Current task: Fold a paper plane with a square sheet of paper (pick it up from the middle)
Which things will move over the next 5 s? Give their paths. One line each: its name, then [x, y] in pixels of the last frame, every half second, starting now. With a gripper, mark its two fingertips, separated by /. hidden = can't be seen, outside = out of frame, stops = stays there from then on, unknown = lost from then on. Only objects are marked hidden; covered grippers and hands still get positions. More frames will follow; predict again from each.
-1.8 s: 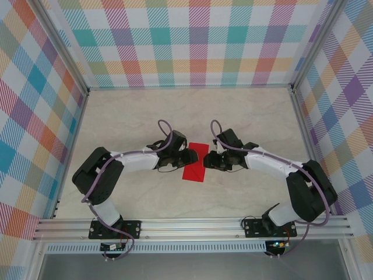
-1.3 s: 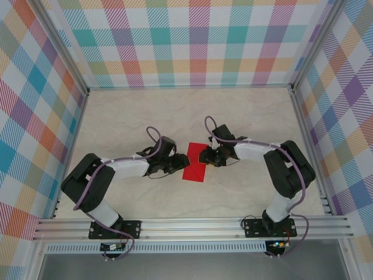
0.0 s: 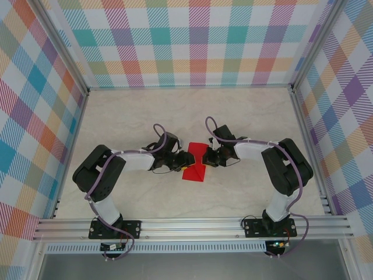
red folded paper: [196, 162] [196, 162] [195, 162] [176, 148] [153, 132] [161, 142] [173, 149] [173, 151] [173, 152] [173, 153] [186, 162]
robot's left gripper: [189, 165]/[194, 162] [192, 164]/[195, 162] [192, 162]/[193, 162] [175, 142]/[175, 142] [159, 138]/[159, 138] [171, 150]/[171, 150] [175, 155]/[182, 157] [165, 145]/[183, 143] [141, 161]/[156, 150] [128, 164]/[143, 152] [130, 167]/[146, 155]
robot's right gripper: [203, 163]/[204, 163] [203, 163]/[204, 163] [212, 148]/[225, 153] [223, 153]/[241, 159] [228, 152]/[246, 158] [230, 152]/[249, 159] [231, 152]/[249, 159] [221, 156]/[239, 162] [174, 148]/[191, 151] [157, 152]/[174, 155] [170, 168]/[187, 165]

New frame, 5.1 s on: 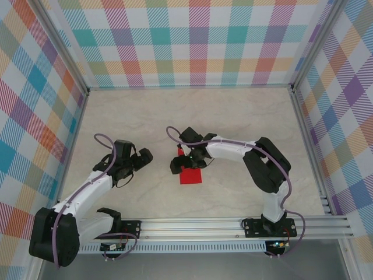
robot's left gripper: [132, 167]/[148, 156] [155, 160]/[167, 154] [185, 159]/[191, 156] [183, 160]/[189, 157] [183, 160]/[189, 157] [182, 160]/[189, 157] [182, 160]/[189, 157] [183, 160]/[190, 157] [180, 154]/[187, 151] stops
robot's right gripper: [175, 172]/[191, 168] [187, 165]/[204, 168] [197, 166]/[211, 172] [197, 171]/[208, 176] [194, 174]/[204, 180] [195, 177]/[203, 183] [199, 178]/[200, 179] [194, 171]/[195, 172] [192, 171]/[193, 171] [191, 170]/[191, 170] [189, 168]/[190, 169]

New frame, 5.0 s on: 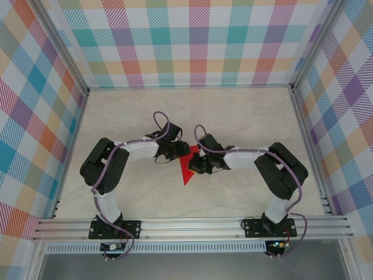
robot's left gripper: [181, 155]/[188, 153] [181, 155]/[189, 153] [181, 155]/[189, 153] [181, 155]/[189, 153] [181, 155]/[189, 153] [181, 155]/[189, 153] [179, 151]/[186, 148] [167, 154]/[174, 150] [169, 157]/[176, 154] [179, 164]/[180, 163] [183, 167]/[183, 167]

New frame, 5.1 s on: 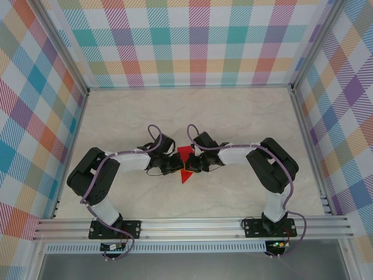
robot's left gripper: [183, 168]/[183, 168] [182, 168]/[182, 168] [182, 168]/[182, 168] [182, 168]/[182, 168] [182, 169]/[182, 169] [182, 168]/[182, 168] [182, 168]/[182, 168] [182, 168]/[182, 168] [182, 168]/[182, 168] [184, 166]/[186, 165] [189, 175]/[191, 174]
robot's right gripper: [186, 170]/[186, 170] [186, 170]/[186, 170] [192, 169]/[192, 169] [193, 168]/[193, 168] [196, 166]/[196, 166] [198, 163]/[198, 163] [202, 160]/[202, 160] [194, 161]/[194, 161] [192, 167]/[192, 167] stops

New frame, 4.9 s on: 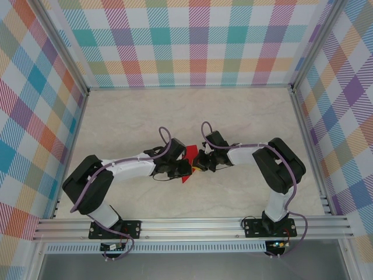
robot's left gripper: [189, 173]/[190, 173] [189, 176]/[190, 176] [188, 176]/[190, 176] [187, 177]/[188, 177] [188, 177]/[189, 177] [186, 181]/[187, 180] [182, 184]/[183, 184] [181, 172]/[182, 172] [184, 179]/[185, 179] stops
robot's right gripper: [193, 167]/[193, 167] [193, 167]/[193, 167] [193, 167]/[193, 167] [193, 167]/[193, 167] [193, 167]/[193, 167] [192, 167]/[192, 167] [192, 167]/[192, 167] [192, 167]/[192, 167] [192, 167]/[192, 167] [189, 169]/[190, 170] [188, 173]/[188, 173]

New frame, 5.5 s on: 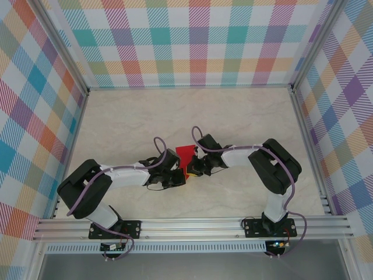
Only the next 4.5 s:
robot's left gripper: [184, 183]/[184, 182] [184, 182]/[184, 182] [184, 182]/[184, 182] [184, 183]/[184, 183] [184, 183]/[184, 183] [178, 171]/[187, 169] [177, 169]/[182, 168] [176, 170]/[179, 169] stops
robot's right gripper: [188, 173]/[188, 173] [188, 174]/[188, 174] [187, 177]/[187, 177] [193, 167]/[193, 167] [203, 157]/[204, 157] [203, 158]/[210, 161] [199, 159]/[207, 163] [196, 162]/[203, 166] stops

